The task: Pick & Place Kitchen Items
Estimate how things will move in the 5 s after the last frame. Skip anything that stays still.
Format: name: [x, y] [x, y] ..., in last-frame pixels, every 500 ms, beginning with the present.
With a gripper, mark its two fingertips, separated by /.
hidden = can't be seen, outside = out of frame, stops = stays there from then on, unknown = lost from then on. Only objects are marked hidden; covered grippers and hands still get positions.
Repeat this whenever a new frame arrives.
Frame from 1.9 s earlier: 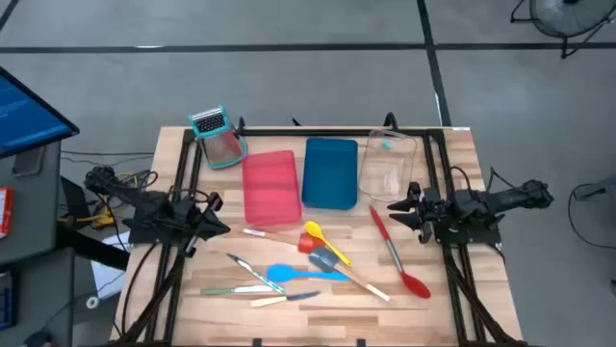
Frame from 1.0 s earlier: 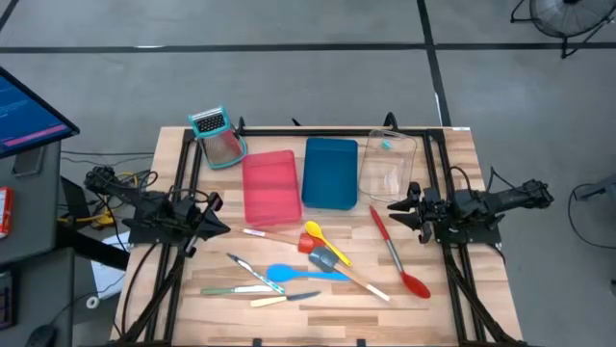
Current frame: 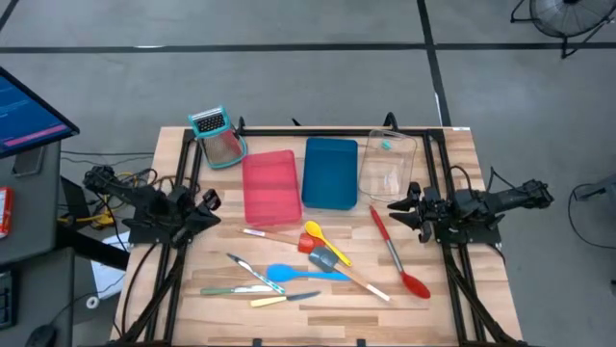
robot's left gripper: [218, 221]/[218, 221] [197, 183]/[197, 183] [241, 189]/[238, 193] [278, 247]/[272, 253] [260, 232]/[260, 239] [247, 231]/[249, 237] [246, 234]/[248, 242] [237, 256]/[237, 269] [235, 268]/[238, 280] [236, 271]/[239, 283] [242, 261]/[244, 272]
robot's right gripper: [389, 213]/[388, 206] [396, 206]/[393, 200] [403, 202]/[398, 195] [409, 198]/[401, 189] [400, 188]/[399, 177] [396, 204]/[403, 193] [402, 230]/[410, 218] [405, 238]/[414, 226] [404, 240]/[413, 229] [399, 240]/[408, 229] [389, 246]/[398, 235]

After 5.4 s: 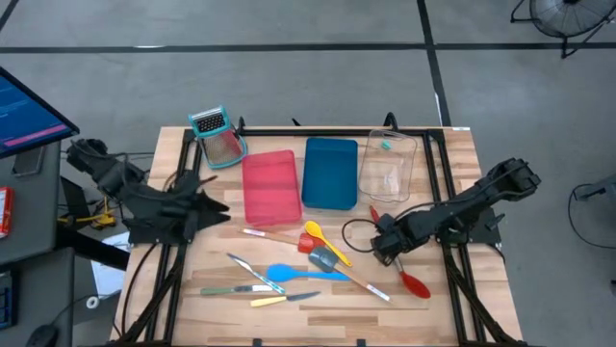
red spoon with metal shaft: [400, 257] [400, 256] [400, 258] [388, 213] [386, 152] [391, 141] [391, 152] [389, 159] stops
robot's left gripper: [228, 209]/[229, 217] [226, 206]/[226, 215] [225, 207]/[226, 213] [222, 207]/[222, 207] [224, 210]/[224, 210] [225, 206]/[225, 206] [225, 205]/[225, 205] [225, 205]/[225, 205] [225, 205]/[225, 205] [230, 216]/[230, 216] [225, 219]/[225, 219]
robot's right gripper: [388, 247]/[397, 237] [389, 248]/[394, 243] [389, 255]/[391, 253] [371, 216]/[372, 215] [385, 132]/[387, 132] [388, 132]/[390, 132] [389, 145]/[391, 145] [385, 154]/[391, 153] [378, 145]/[393, 138] [382, 217]/[391, 206] [380, 269]/[388, 256]

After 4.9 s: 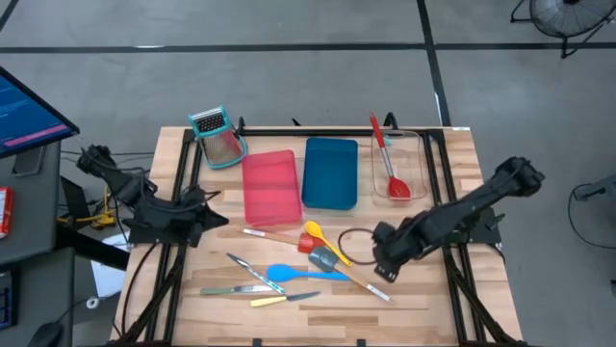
robot's right gripper: [384, 263]/[392, 250] [366, 283]/[374, 269] [364, 288]/[371, 274] [367, 286]/[373, 275] [370, 284]/[370, 284] [365, 279]/[368, 274] [356, 278]/[364, 264] [341, 278]/[346, 263] [341, 273]/[346, 258] [337, 274]/[343, 260] [342, 266]/[344, 262]

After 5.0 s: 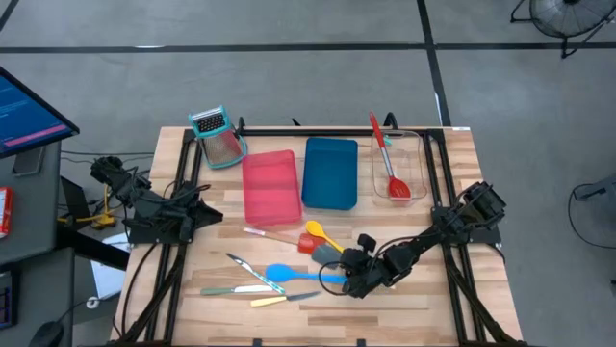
gray spatula with wooden handle: [348, 266] [349, 265] [344, 234] [338, 202] [334, 183] stops
robot's right gripper: [342, 266]/[344, 262] [344, 268]/[345, 264] [335, 238]/[336, 235] [330, 183]/[332, 181] [329, 175]/[332, 173] [329, 168]/[332, 167] [325, 166]/[335, 162] [334, 177]/[343, 169] [358, 246]/[369, 234] [354, 269]/[362, 255] [336, 254]/[343, 240]

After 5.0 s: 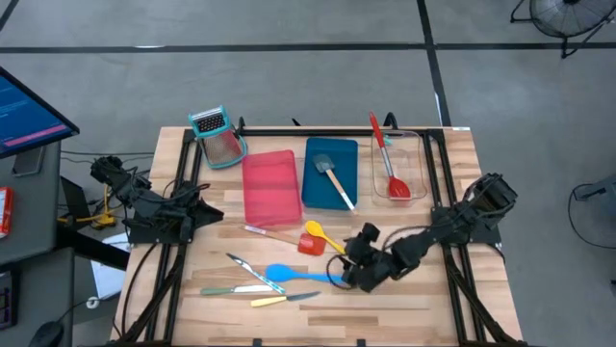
yellow spoon: [328, 240] [328, 240] [328, 240] [328, 239] [327, 238] [353, 193] [392, 170] [403, 170] [400, 172] stops
robot's right gripper: [336, 254]/[343, 240] [326, 249]/[332, 235] [326, 245]/[331, 234] [330, 241]/[331, 240] [327, 239]/[328, 237] [348, 190]/[349, 189] [390, 170]/[392, 169] [403, 168]/[405, 167] [396, 170]/[399, 169] stops

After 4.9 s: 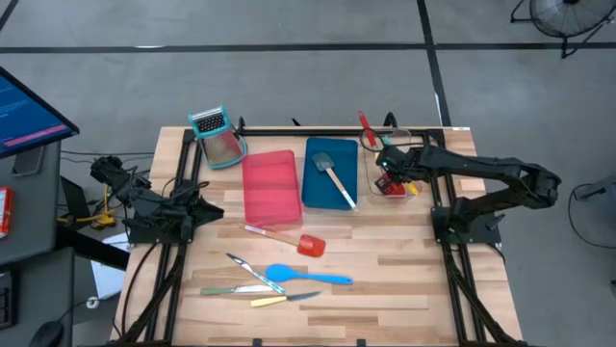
robot's right gripper: [393, 173]/[395, 171] [393, 174]/[395, 172] [396, 168]/[399, 167] [396, 164]/[398, 162] [395, 165]/[398, 163] [393, 162]/[395, 161] [393, 163]/[396, 161] [384, 160]/[393, 155] [361, 174]/[366, 167] [361, 252]/[366, 242] [349, 297]/[352, 278]

